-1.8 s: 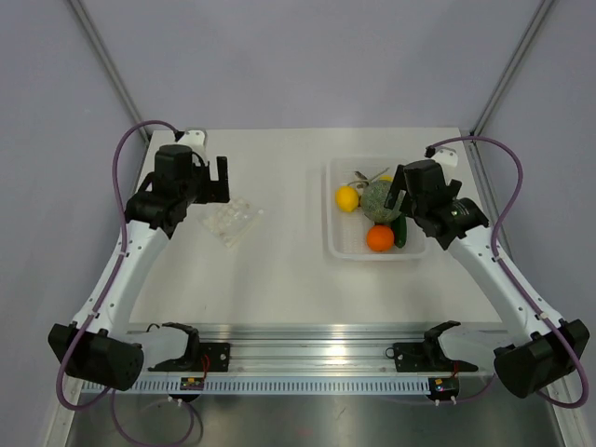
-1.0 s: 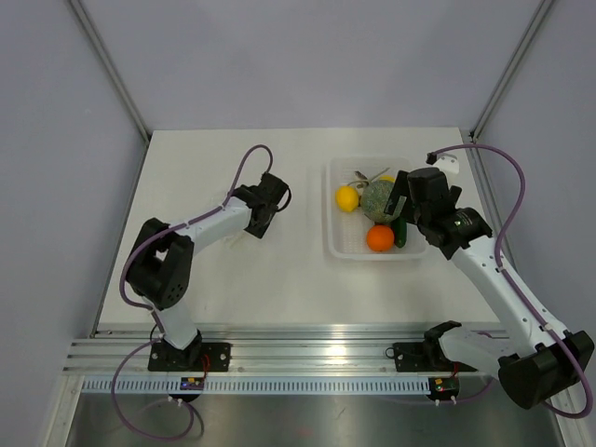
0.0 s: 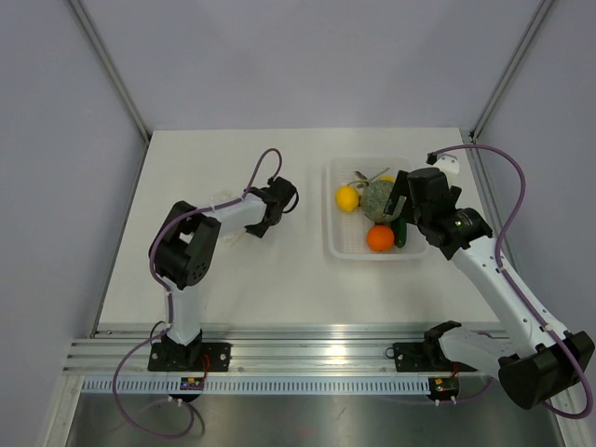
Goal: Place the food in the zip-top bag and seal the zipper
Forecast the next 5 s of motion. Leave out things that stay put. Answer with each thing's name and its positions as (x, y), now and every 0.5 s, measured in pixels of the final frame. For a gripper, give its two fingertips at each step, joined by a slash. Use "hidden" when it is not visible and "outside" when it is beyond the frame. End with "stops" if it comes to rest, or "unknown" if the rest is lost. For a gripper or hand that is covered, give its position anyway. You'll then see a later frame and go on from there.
clear zip-top bag: (232, 221) (231, 219) (234, 215) (250, 213) (269, 215) (277, 219) (286, 216) (292, 217) (299, 217) (304, 215) (307, 215)
robot's left gripper: (234, 220)/(247, 229) (236, 223)/(243, 228) (239, 220)/(239, 220) (263, 204)/(263, 204) (285, 211)/(285, 211) (290, 212)/(290, 213) (288, 210)/(288, 210) (283, 210)/(291, 211) (285, 212)/(286, 212) (282, 215)/(289, 216) (280, 219)/(294, 219)
robot's right gripper: (394, 201)/(427, 211) (394, 202)/(427, 212) (394, 204)/(427, 214) (354, 200)/(383, 210) (303, 206)/(329, 213) (294, 212)/(315, 218) (299, 212)/(299, 212) stops

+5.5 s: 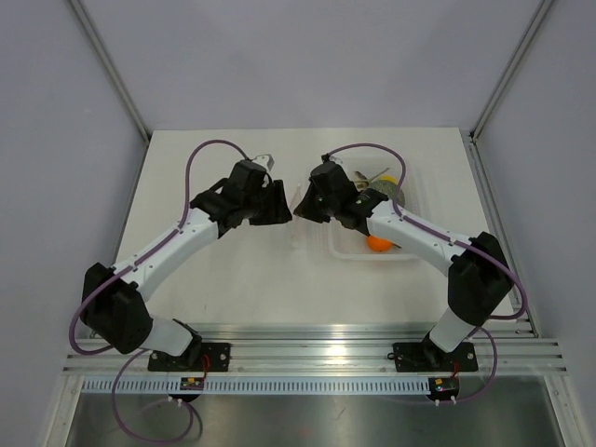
clear zip-top bag: (307, 216) (303, 217) (290, 214) (280, 219) (274, 224) (274, 224) (269, 227) stops
robot's left gripper: (275, 218)/(291, 217) (285, 218)/(287, 218) (268, 206)/(268, 205) (269, 217)/(269, 217) (273, 221)/(278, 221) stops
robot's right gripper: (297, 212)/(297, 212) (296, 213)/(296, 213) (302, 209)/(302, 209) (299, 219)/(299, 219) (293, 224)/(293, 224) (296, 225)/(296, 225) (293, 226)/(301, 227) (292, 215)/(303, 217) (332, 186)/(354, 192) (337, 191)/(359, 193) (339, 197)/(361, 199)

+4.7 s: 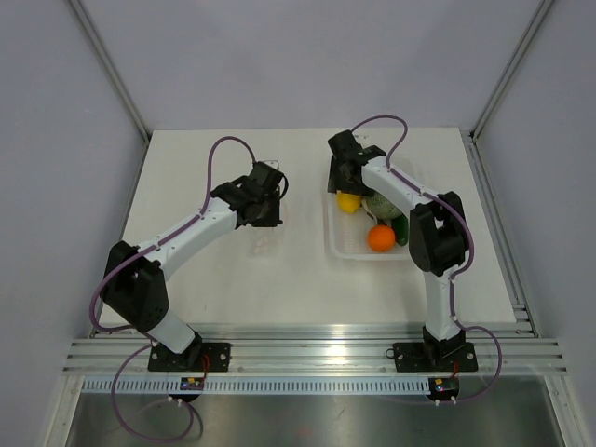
clear zip-top bag: (266, 229) (273, 229) (281, 229) (294, 228) (299, 228) (297, 226) (292, 219) (292, 215) (292, 212) (288, 216) (286, 217)
yellow lemon: (348, 199) (349, 199) (350, 201) (350, 211) (351, 218) stops
robot's left gripper: (274, 222)/(275, 222) (275, 223)/(275, 223) (293, 220)/(293, 220) (306, 221)/(306, 221) (306, 221)/(306, 221) (307, 221)/(307, 221) (302, 211)/(302, 211) (301, 213)/(301, 213) stops
robot's right gripper: (338, 193)/(362, 195) (342, 198)/(357, 200) (351, 194)/(358, 195) (353, 204)/(361, 206) (320, 213)/(320, 213) (309, 216)/(309, 216) (307, 218)/(309, 218) (297, 231)/(304, 226) (298, 222)/(309, 220) (296, 217)/(314, 220) (294, 214)/(313, 219)

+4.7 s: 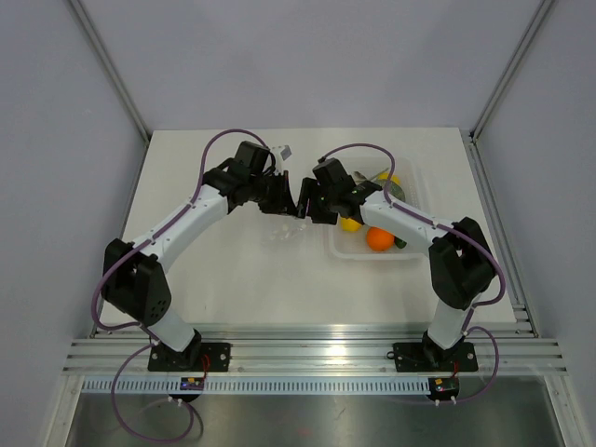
clear zip-top bag: (287, 218) (286, 216) (289, 218) (287, 223) (285, 227) (288, 227) (291, 226) (292, 226) (297, 226) (300, 225) (302, 222)
yellow lemon: (351, 219) (351, 219) (351, 219) (352, 219) (352, 219) (352, 219) (351, 218) (353, 217) (347, 209) (331, 207) (327, 209)
robot's left gripper: (297, 213)/(297, 213) (296, 212)/(296, 212) (298, 211)/(298, 211) (298, 221)/(298, 221) (299, 226)/(299, 226) (302, 222)/(302, 222) (302, 221)/(302, 221) (304, 221)/(304, 221) (309, 219)/(309, 219) stops
robot's right gripper: (295, 216)/(313, 219) (294, 214)/(313, 218) (296, 214)/(314, 218) (298, 208)/(315, 213) (312, 192)/(334, 197) (337, 207)/(361, 215) (342, 213)/(368, 223) (345, 214)/(363, 222) (346, 204)/(364, 212) (324, 207)/(343, 214) (319, 208)/(337, 215)

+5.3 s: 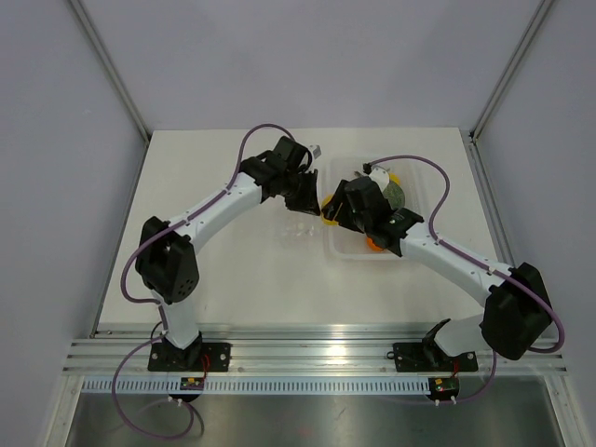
clear zip-top bag: (304, 219) (321, 208) (333, 202) (336, 205) (335, 210) (325, 220) (322, 219) (322, 216) (321, 211) (326, 200) (320, 213)
yellow lemon: (332, 210) (347, 210) (356, 209) (358, 213) (360, 212) (363, 200) (359, 194) (354, 193) (353, 193) (349, 201) (356, 202)
robot's left gripper: (320, 213)/(320, 213) (343, 199)/(343, 199) (353, 200)/(353, 200) (354, 207)/(354, 207) (353, 212)/(353, 212) (344, 228)/(344, 228) (343, 211)/(343, 211) (342, 205)/(342, 205) (347, 200)/(347, 200) (353, 195)/(353, 195) (343, 206)/(343, 206)
robot's right gripper: (325, 209)/(344, 217) (333, 210)/(352, 217) (350, 207)/(367, 216) (352, 213)/(367, 222) (358, 211)/(371, 222) (360, 195)/(370, 205) (354, 195)/(365, 203) (350, 193)/(361, 202) (347, 196)/(358, 205) (342, 202)/(353, 210) (352, 199)/(367, 207)

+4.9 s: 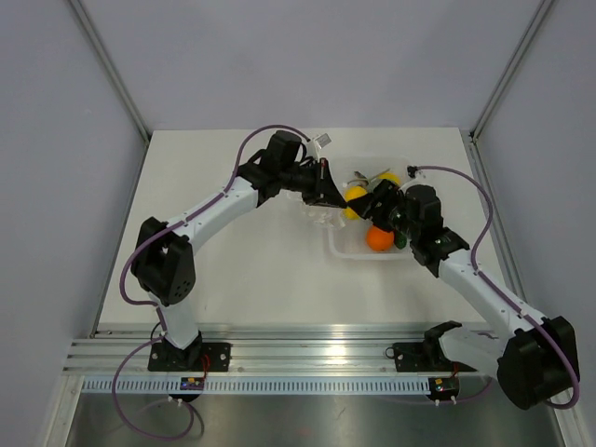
clear zip-top bag: (322, 209) (316, 221) (316, 219) (304, 216) (301, 214) (300, 219) (302, 219) (305, 219) (306, 219) (306, 221) (304, 224)
yellow lemon: (356, 203) (355, 211) (353, 232) stops
robot's left gripper: (346, 204)/(346, 204) (330, 209)/(330, 209) (329, 208)/(329, 208) (319, 208)/(319, 208) (284, 214)/(284, 214) (273, 206)/(277, 206) (298, 212)/(298, 212) (301, 214)/(301, 214) (297, 214)/(297, 214) (287, 218)/(297, 217) (276, 221)/(299, 218)
robot's right gripper: (350, 203)/(364, 211) (348, 217)/(371, 224) (341, 202)/(357, 206) (331, 217)/(331, 217) (308, 207)/(308, 207) (300, 217)/(300, 217) (299, 217)/(299, 217) (300, 217)/(300, 217) (301, 216)/(301, 216) (299, 217)/(299, 217) (300, 218)/(307, 218)

